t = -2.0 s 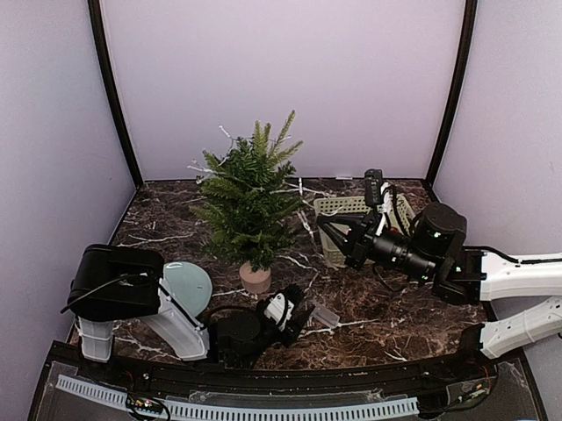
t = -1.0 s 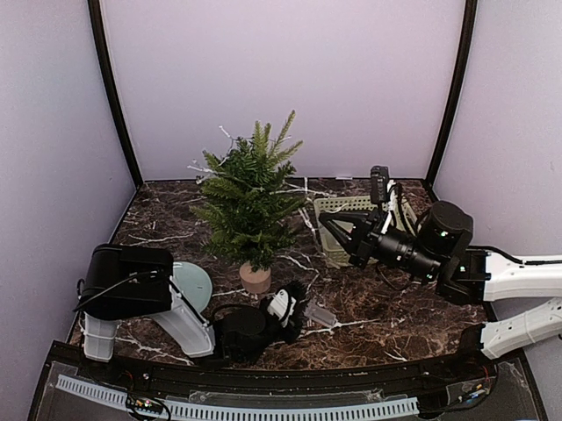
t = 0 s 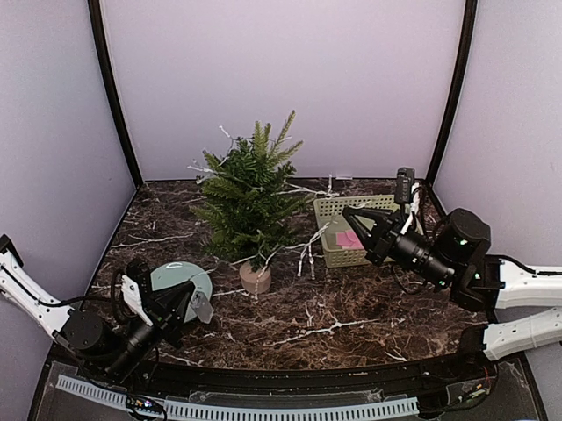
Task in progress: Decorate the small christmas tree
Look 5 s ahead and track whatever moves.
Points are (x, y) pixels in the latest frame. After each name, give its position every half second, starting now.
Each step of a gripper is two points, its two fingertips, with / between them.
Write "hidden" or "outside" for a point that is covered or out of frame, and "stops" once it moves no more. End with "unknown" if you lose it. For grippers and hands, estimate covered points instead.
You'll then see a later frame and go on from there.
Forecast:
white string lights with clear battery box: (261, 224) (243, 212) (242, 206) (227, 190) (220, 185) (209, 184) (204, 183) (209, 182) (215, 182) (229, 187) (240, 191)
robot's left gripper: (192, 284)/(193, 285) (141, 220)/(141, 220) (143, 175)/(144, 175) (138, 133)/(138, 133) (101, 91)/(101, 90) (64, 75)/(65, 74) (51, 61)/(52, 61) (83, 61)/(83, 61) (92, 63)/(93, 63) (139, 85)/(140, 85) (198, 108)/(199, 108)
robot's right gripper: (345, 210)/(345, 210) (333, 223)/(333, 223) (316, 229)/(316, 229) (297, 221)/(297, 221) (287, 236)/(287, 236) (278, 256)/(278, 256) (254, 268)/(254, 268) (247, 270)/(247, 270) (244, 275)/(249, 266) (267, 260)/(275, 236) (301, 219)/(310, 197)

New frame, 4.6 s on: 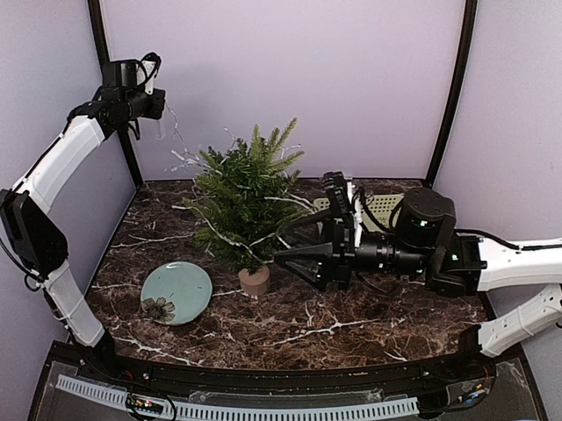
white string lights with clear battery box: (234, 189) (242, 191) (249, 193) (249, 194) (250, 195) (251, 195) (252, 196) (253, 197) (256, 200) (257, 203) (258, 205)
robot's left gripper: (158, 98)/(159, 98) (216, 106)/(216, 107) (249, 111)/(249, 111) (261, 118)/(261, 118) (272, 128)/(272, 128) (275, 129)/(275, 129) (272, 124)/(274, 129) (233, 106)/(247, 116) (202, 104)/(222, 111) (196, 104)/(217, 111) (196, 108)/(218, 115)
robot's right gripper: (275, 257)/(284, 230) (329, 179)/(341, 165) (330, 158)/(345, 151) (292, 141)/(300, 129) (268, 154)/(271, 139) (261, 159)/(261, 152) (263, 160)/(264, 157) (280, 159)/(281, 156) (301, 189)/(304, 187) (308, 210)/(311, 208) (306, 227)/(309, 225)

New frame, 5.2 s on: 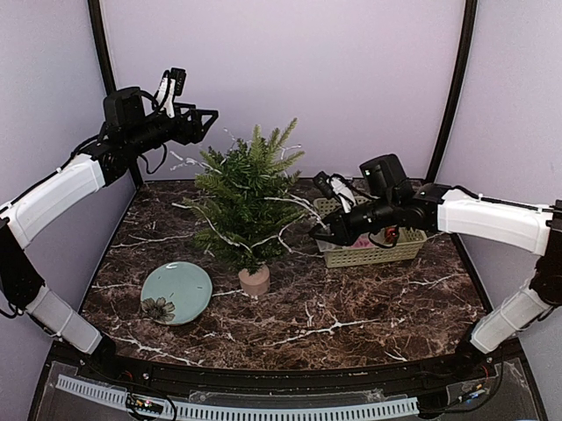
robot's left gripper: (196, 108)/(218, 115) (200, 119)/(222, 127) (199, 125)/(221, 133) (198, 124)/(220, 131) (199, 124)/(221, 132) (199, 124)/(220, 131) (198, 123)/(220, 131) (194, 123)/(216, 131) (186, 133)/(208, 139) (179, 154)/(201, 159) (178, 174)/(200, 175)
robot's right gripper: (311, 234)/(314, 231) (314, 246)/(318, 245) (308, 241)/(311, 240) (304, 238)/(307, 239) (300, 247)/(303, 249) (289, 250)/(292, 251) (287, 254)/(296, 256) (299, 251)/(306, 251) (291, 246)/(295, 247) (287, 258)/(293, 259) (330, 230)/(341, 232)

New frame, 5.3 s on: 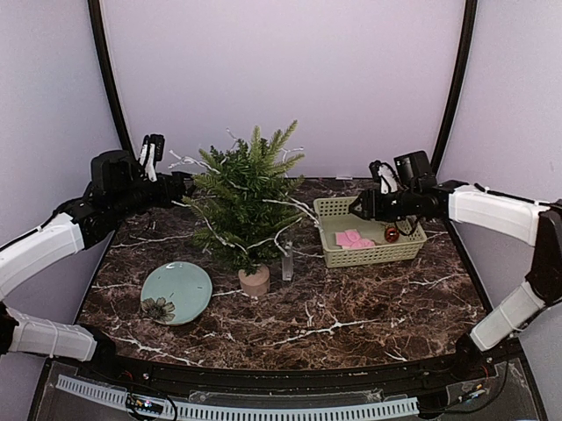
light green plastic basket: (369, 231) (373, 238) (384, 268) (391, 300) stops
pink bow: (353, 240) (356, 247) (364, 278) (367, 313) (367, 315) (365, 312) (360, 290) (357, 265) (358, 262) (360, 258) (360, 257)
red bauble: (392, 234) (392, 234) hidden (420, 299) (422, 300) stops
white snowman ornament with orange hat: hidden hidden (371, 285) (376, 319) (376, 319) (375, 318) (373, 313) stops
small gold ornament: (384, 222) hidden hidden hidden (410, 283) hidden (410, 283) stops
robot's left gripper: (178, 180)/(200, 179) (175, 182)/(197, 182) (173, 179)/(194, 180) (172, 177)/(193, 178) (172, 181)/(193, 182) (172, 183)/(193, 184) (167, 191)/(188, 189) (177, 257)/(192, 251) (220, 291)/(232, 285) (239, 286)/(250, 279) (247, 290)/(257, 283)
robot's right gripper: (350, 209)/(365, 212) (351, 240)/(369, 239) (369, 287)/(390, 286) (366, 314)/(386, 310) (362, 298)/(379, 292) (370, 310)/(376, 307) (363, 267)/(364, 267) (365, 259)/(365, 259) (366, 256)/(366, 255) (368, 252)/(368, 252) (368, 252)/(368, 252)

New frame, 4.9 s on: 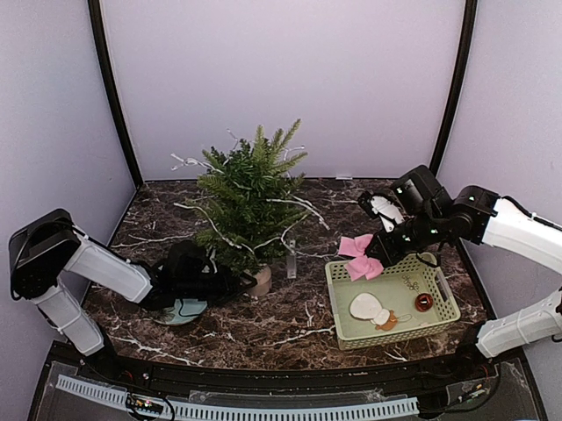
small potted christmas tree: (251, 205) (264, 196) (277, 187) (288, 179) stops
white string lights with clear battery box: (256, 210) (269, 199) (282, 188) (292, 179) stops
pink bow: (360, 257) (362, 256) (364, 255) (365, 254) (356, 259) (321, 277) (309, 277) (301, 275) (280, 248) (246, 180) (234, 162)
robot's left gripper: (246, 290)/(256, 282) (258, 282)/(266, 275) (274, 266)/(280, 259) (276, 260)/(285, 250) (241, 258)/(252, 247) (245, 236)/(253, 251) (287, 268)/(295, 287) (293, 266)/(296, 272) (269, 239)/(269, 240) (234, 173)/(234, 173) (225, 158)/(225, 158)
robot's right gripper: (368, 251)/(368, 251) (370, 250)/(370, 250) (374, 246)/(374, 246) (373, 251)/(373, 251) (364, 251)/(364, 251) (326, 267)/(326, 267) (313, 271)/(313, 271) (306, 272)/(306, 271) (305, 262)/(320, 233) (323, 212)/(344, 190) (335, 191)/(358, 177)

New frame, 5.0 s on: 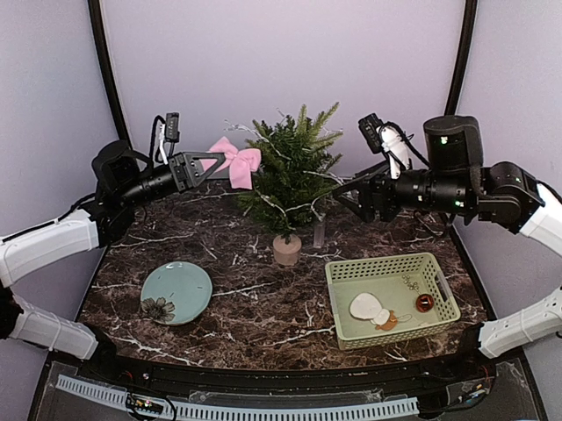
pink bow: (234, 161) (248, 167) (248, 166) (252, 170) (251, 172) (247, 166) (247, 166) (247, 167) (250, 165) stops
robot's left gripper: (223, 159)/(224, 159) (241, 164)/(242, 164) (242, 162)/(242, 162) (251, 168)/(252, 168) (249, 172)/(253, 172) (237, 161)/(246, 162) (232, 163)/(244, 164) (225, 155)/(234, 157) (248, 165)/(255, 166) (250, 171)/(259, 173) (234, 152)/(248, 155)
robot's right gripper: (334, 192)/(356, 178) (339, 187)/(361, 175) (336, 190)/(357, 177) (336, 191)/(357, 178) (334, 193)/(355, 180) (333, 194)/(354, 181) (333, 195)/(354, 182) (333, 195)/(354, 183) (332, 199)/(353, 186) (332, 200)/(353, 187) (333, 205)/(354, 191)

